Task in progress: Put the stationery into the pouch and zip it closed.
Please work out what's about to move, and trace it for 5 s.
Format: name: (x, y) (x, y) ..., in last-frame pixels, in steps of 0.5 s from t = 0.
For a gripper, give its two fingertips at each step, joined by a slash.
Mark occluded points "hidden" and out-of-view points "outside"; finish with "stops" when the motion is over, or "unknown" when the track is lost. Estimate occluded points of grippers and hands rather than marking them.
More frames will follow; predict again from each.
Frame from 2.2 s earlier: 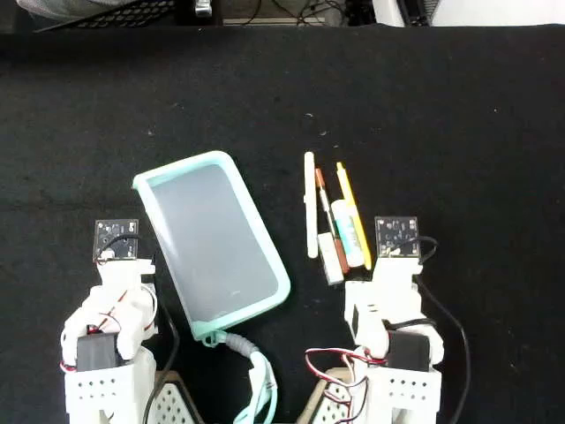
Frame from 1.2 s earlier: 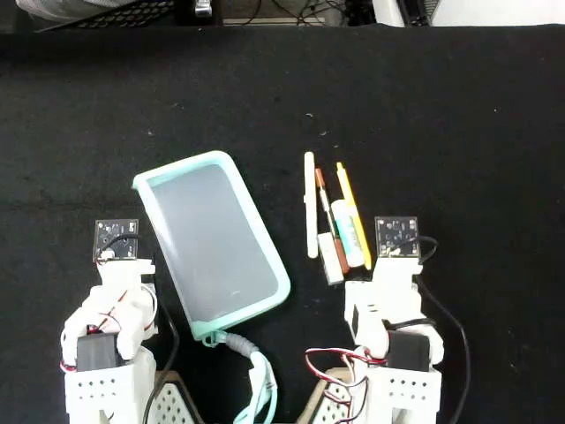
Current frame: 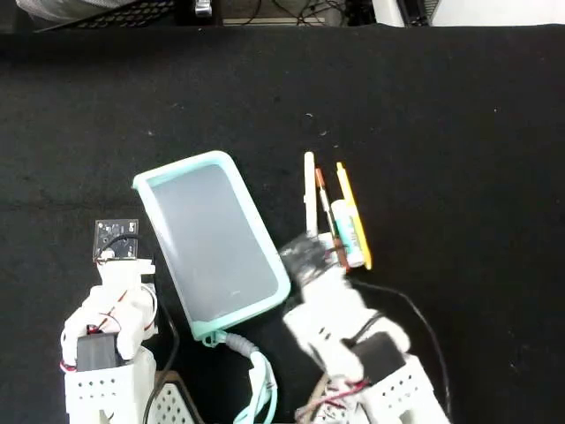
mint mesh zipper pouch: (212, 245) (212, 245) (212, 245) (212, 245) (212, 245) (212, 245) (212, 245) (211, 243) (213, 220) (215, 206) (217, 208)
left gripper: (129, 268)/(136, 268) (107, 271)/(113, 270) (56, 286)/(63, 282) (56, 286)/(63, 282) (56, 286)/(63, 282) (56, 286)/(63, 282) (56, 286)/(63, 282) (56, 286)/(63, 282) (56, 286)/(63, 282) (83, 273)/(90, 271) (126, 252)/(135, 252)
right gripper: (290, 289)/(297, 285) (241, 324)/(246, 319) (221, 357)/(224, 350) (232, 338)/(245, 322) (242, 319)/(266, 293) (247, 326)/(271, 295) (244, 356)/(259, 327) (246, 347)/(255, 330) (249, 303)/(256, 293) (255, 284)/(263, 276) (263, 292)/(271, 283)

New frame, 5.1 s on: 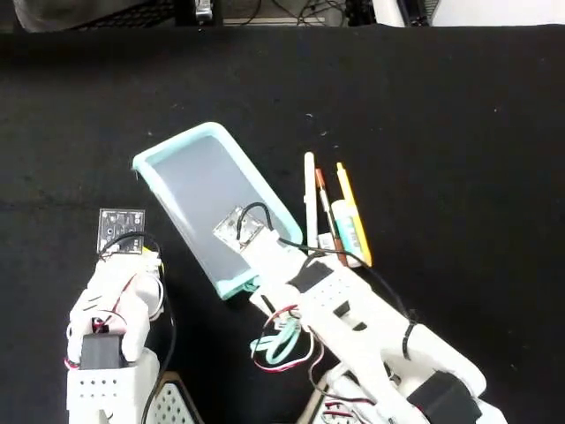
mint mesh zipper pouch: (217, 208) (211, 201) (204, 182) (201, 168) (200, 166) (200, 165) (199, 164) (198, 160) (188, 167) (175, 185) (169, 205)
left gripper: (135, 247)/(144, 248) (134, 240)/(161, 239) (139, 228)/(176, 225) (148, 230)/(190, 230) (152, 234)/(196, 236) (151, 231)/(195, 232) (147, 228)/(191, 229) (154, 222)/(176, 222) (139, 220)/(147, 218) (110, 216)/(117, 213) (94, 203)/(101, 202)
right gripper: (265, 293)/(273, 284) (252, 281)/(260, 272) (243, 261)/(251, 252) (241, 249)/(249, 240) (240, 249)/(248, 240) (238, 250)/(246, 242) (228, 241)/(236, 232) (224, 238)/(232, 230) (225, 238)/(233, 229) (243, 233)/(251, 224) (271, 225)/(278, 216)

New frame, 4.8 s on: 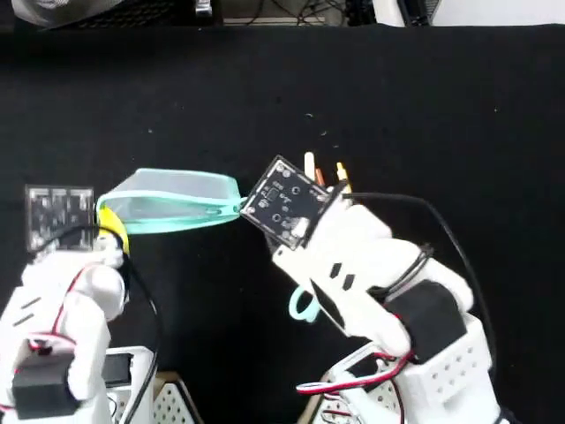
mint mesh zipper pouch: (169, 201) (169, 209) (174, 210) (177, 213) (176, 212) (177, 209) (178, 207) stops
white pen: (311, 205) (311, 205) (311, 205) (311, 205) (311, 205) (311, 205) (311, 205) (308, 206) (302, 207) (296, 209) (292, 210)
left gripper: (96, 209)/(103, 208) (90, 194)/(97, 193) (108, 196)/(116, 195) (117, 201)/(124, 200) (115, 214)/(123, 213) (117, 218)/(125, 218) (120, 221)/(127, 221) stops
right gripper: (267, 225)/(275, 216) (276, 223)/(284, 215) (276, 225)/(284, 216) (276, 226)/(284, 217) (274, 235)/(297, 208) (277, 244)/(321, 197) (293, 231)/(328, 205) (300, 222)/(329, 210) (296, 219)/(321, 208) (291, 216)/(313, 206) (285, 221)/(303, 211)

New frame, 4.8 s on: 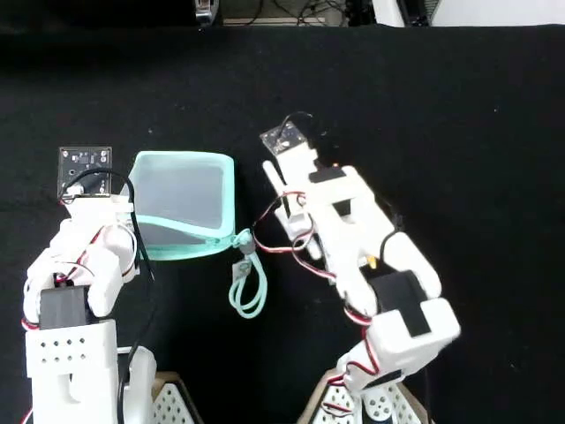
mint mesh zipper pouch: (179, 205) (179, 205) (179, 205) (179, 205) (179, 205) (179, 201) (179, 196) (184, 192) (198, 189) (205, 187) (206, 187)
white pen: (292, 210) hidden hidden hidden (295, 247) (283, 236) (268, 222) (248, 209) (222, 197) (211, 191) (210, 188)
left gripper: (121, 223)/(128, 223) (121, 223)/(128, 223) (121, 223)/(128, 223) (121, 223)/(128, 223) (121, 223)/(128, 223) (120, 213)/(127, 213) (120, 201)/(127, 201) (125, 194)/(132, 194) (141, 194)/(148, 194) (148, 195)/(155, 195) (150, 196)/(157, 196)
right gripper: (289, 215)/(308, 205) (279, 230)/(295, 221) (269, 245)/(282, 237) (267, 240)/(279, 232) (277, 230)/(290, 223) (267, 224)/(283, 213) (252, 219)/(271, 203) (231, 211)/(252, 191) (203, 196)/(221, 176) (189, 187)/(207, 168) (186, 181)/(205, 163)

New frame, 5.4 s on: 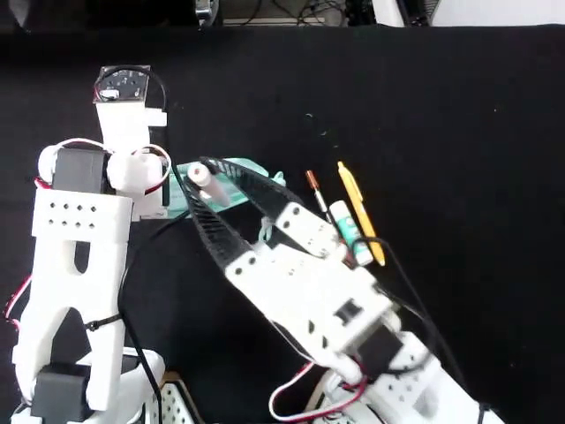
white eraser: hidden hidden hidden hidden (334, 259) (334, 259) (334, 259) hidden hidden (326, 231) (266, 194)
right gripper: (183, 177)/(202, 160) (192, 168)/(209, 151) (211, 190)/(240, 161) (278, 190)/(311, 155) (342, 209)/(362, 194) (324, 252)/(357, 239) (321, 261)/(351, 248) (319, 266)/(344, 253) (322, 257)/(342, 247) (312, 225)/(334, 214) (249, 195)/(271, 178)

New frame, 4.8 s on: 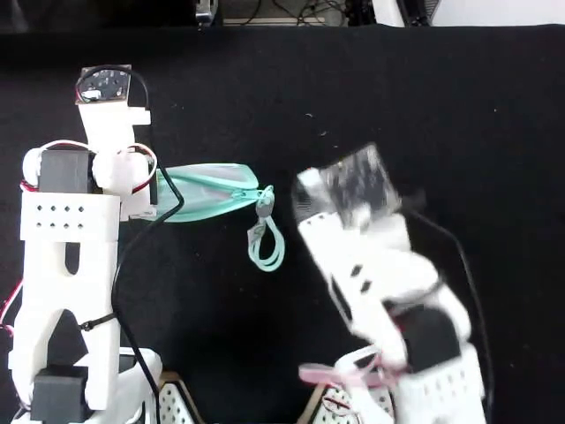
white eraser: (310, 186) (200, 205) (212, 199) (199, 176) (197, 186) (182, 187) stops
right gripper: (295, 188)/(319, 174) (179, 206)/(200, 185) (192, 197)/(212, 178) (174, 168)/(192, 148) (174, 182)/(192, 162) (211, 194)/(249, 157) (303, 186)/(344, 166) (310, 190)/(341, 178) (303, 183)/(322, 175) (308, 176)/(316, 172) (311, 170)/(320, 165)

